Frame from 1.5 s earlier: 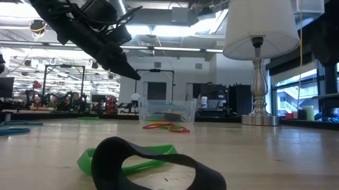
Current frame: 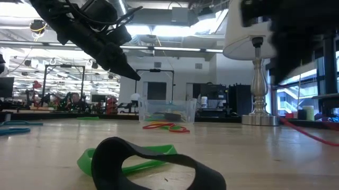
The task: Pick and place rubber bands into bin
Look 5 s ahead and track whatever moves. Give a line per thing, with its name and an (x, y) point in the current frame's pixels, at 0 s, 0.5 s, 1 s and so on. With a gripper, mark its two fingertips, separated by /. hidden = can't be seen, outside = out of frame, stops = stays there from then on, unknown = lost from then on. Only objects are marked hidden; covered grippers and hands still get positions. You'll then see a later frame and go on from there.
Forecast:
red rubber band: (311, 120) (198, 87) (176, 89) (167, 101) (162, 113) stops
robot's left gripper: (140, 80)/(140, 80) (140, 79)/(140, 79) (143, 74)/(143, 74) (142, 76)/(142, 76) (142, 77)/(142, 77) (140, 78)/(140, 78) (140, 78)/(140, 78) (141, 77)/(141, 77) (144, 72)/(144, 72) (142, 47)/(142, 47) (119, 69)/(119, 69)
robot's right gripper: (281, 86)/(281, 86) (198, 62)/(198, 62) (167, 55)/(167, 55) (164, 88)/(164, 88) (165, 107)/(167, 107) (172, 110)/(176, 109) (182, 77)/(184, 77) (224, 69)/(225, 69) (246, 91)/(246, 92) stops

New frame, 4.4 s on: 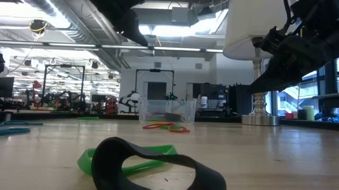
green rubber band: (88, 118) (88, 118) (88, 118) (88, 118) (88, 118) (88, 118) (88, 118) (87, 117) (97, 107) (121, 90) (148, 86)
robot's left gripper: (147, 46)/(147, 46) (120, 64)/(120, 64) (118, 96)/(118, 96) (100, 107)/(100, 108) (97, 107)/(99, 109) (92, 115)/(94, 117) (90, 117)/(91, 118) (88, 116)/(88, 116) (96, 105)/(96, 105) (117, 81)/(117, 81) (152, 75)/(152, 75)

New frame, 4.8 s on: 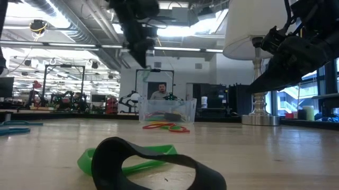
green rubber band: (145, 75) (152, 103) (154, 108) (155, 113) stops
robot's left gripper: (143, 69)/(143, 69) (152, 96)/(152, 96) (149, 105)/(150, 106) (148, 93)/(150, 94) (150, 75)/(150, 75) (123, 68)/(123, 68) (115, 69)/(114, 69) stops
robot's right gripper: (246, 91)/(245, 92) (245, 91)/(245, 91) (245, 91)/(245, 91) (245, 91)/(245, 91) (245, 91)/(245, 91) (246, 93)/(246, 93) (277, 87)/(277, 87) outside outside outside outside

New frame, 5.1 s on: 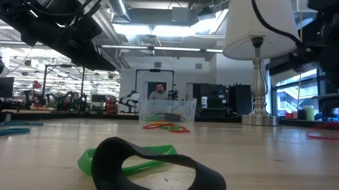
red rubber band: (327, 131) (244, 80) (185, 60) (174, 87) (178, 107) (178, 113) stops
robot's left gripper: (114, 70)/(114, 70) (115, 70)/(115, 70) (115, 70)/(115, 70) (115, 70)/(115, 70) (115, 70)/(114, 70) (115, 70)/(114, 70) (112, 73)/(112, 72) (107, 74)/(107, 74) (84, 80)/(83, 80) (41, 104)/(38, 103) (28, 128)/(14, 130)
robot's right gripper: outside (242, 63)/(242, 63) (186, 42)/(186, 42) (169, 79)/(169, 79) (179, 102)/(180, 101) (181, 103)/(183, 103) (188, 81)/(188, 81) (225, 92)/(225, 93) (232, 100)/(232, 100) stops

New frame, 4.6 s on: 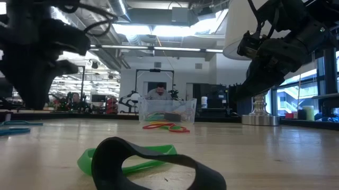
blue rubber band: (12, 131) (12, 130) (12, 128) (94, 77) (148, 75) (159, 97) (158, 112) stops
robot's left gripper: (37, 109)/(33, 109) (25, 132)/(12, 135) (26, 122)/(26, 122) (106, 53)/(106, 53) (155, 46)/(155, 46) (163, 84)/(163, 84) (162, 109)/(162, 110) (151, 97)/(151, 98) (139, 71)/(139, 71) (102, 79)/(102, 79) (97, 79)/(97, 79)
robot's right gripper: (233, 100)/(233, 101) (233, 101)/(233, 101) (232, 100)/(232, 101) (232, 100)/(232, 101) (232, 100)/(232, 100) (231, 100)/(231, 100) (231, 100)/(231, 100) (231, 100)/(231, 100) (234, 103)/(234, 103) (246, 112)/(246, 112) (326, 103)/(326, 103)

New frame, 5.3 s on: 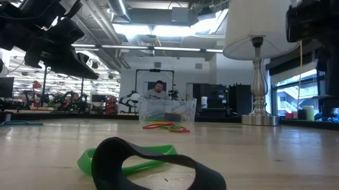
yellow rubber band: hidden hidden hidden hidden hidden hidden (219, 90) (183, 76) (173, 98) (178, 111) (179, 113)
robot's right gripper: outside outside outside outside outside (329, 112)/(329, 112) (219, 75)/(219, 75) (172, 53)/(172, 53) (172, 87)/(172, 87) (174, 109)/(176, 108) (180, 102)/(184, 100)

